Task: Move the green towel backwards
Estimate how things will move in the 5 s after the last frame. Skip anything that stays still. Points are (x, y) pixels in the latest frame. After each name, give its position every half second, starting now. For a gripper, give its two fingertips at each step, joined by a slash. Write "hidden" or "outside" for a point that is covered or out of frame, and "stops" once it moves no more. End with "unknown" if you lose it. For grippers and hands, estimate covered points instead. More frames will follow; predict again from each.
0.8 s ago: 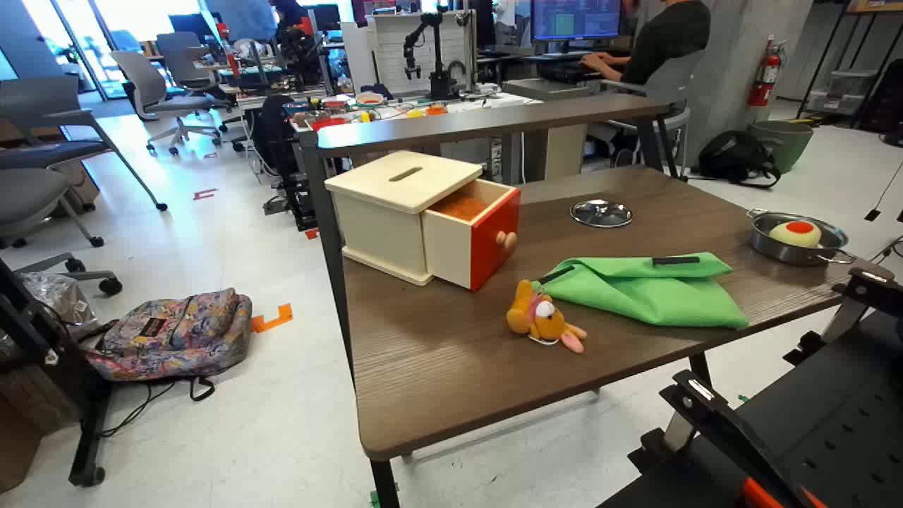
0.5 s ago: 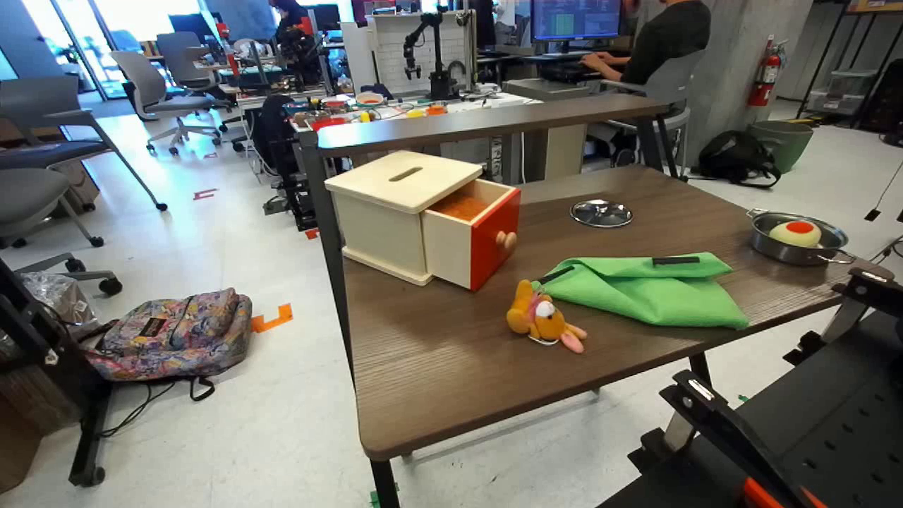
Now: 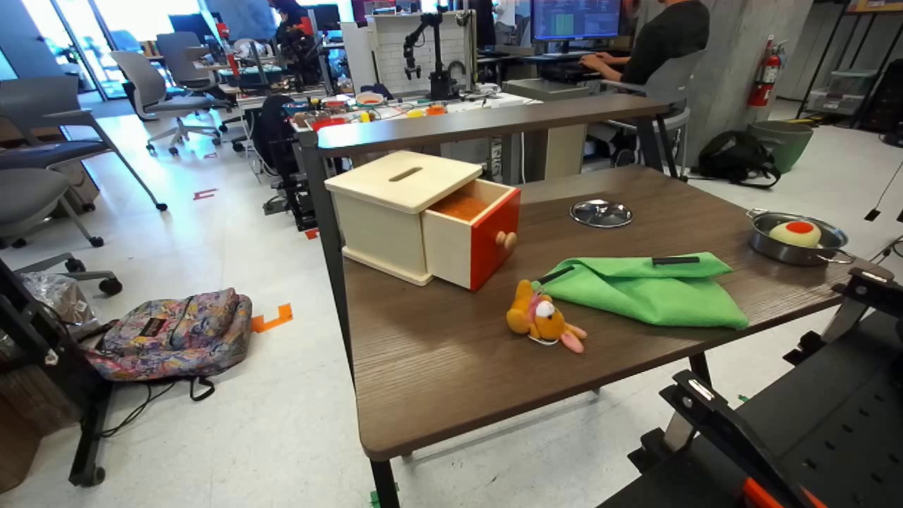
green towel: (643, 289) (643, 289) (643, 289) (643, 289) (642, 289) (622, 275) (606, 255) (589, 234) (578, 228) (570, 224) (570, 224)
round metal lid: (601, 213) (601, 213) (601, 213) (601, 213) (601, 213) (601, 213) (599, 208) (597, 204) (588, 199) (581, 196) (581, 196)
gripper: outside (773, 98)/(701, 104) (727, 201)/(662, 216) (704, 257)/(644, 277) (686, 277)/(630, 299) (666, 268)/(612, 288) (642, 245)/(589, 260) (625, 230)/(573, 242) (607, 219)/(556, 229) (601, 218)/(550, 227) (606, 202)/(552, 210)

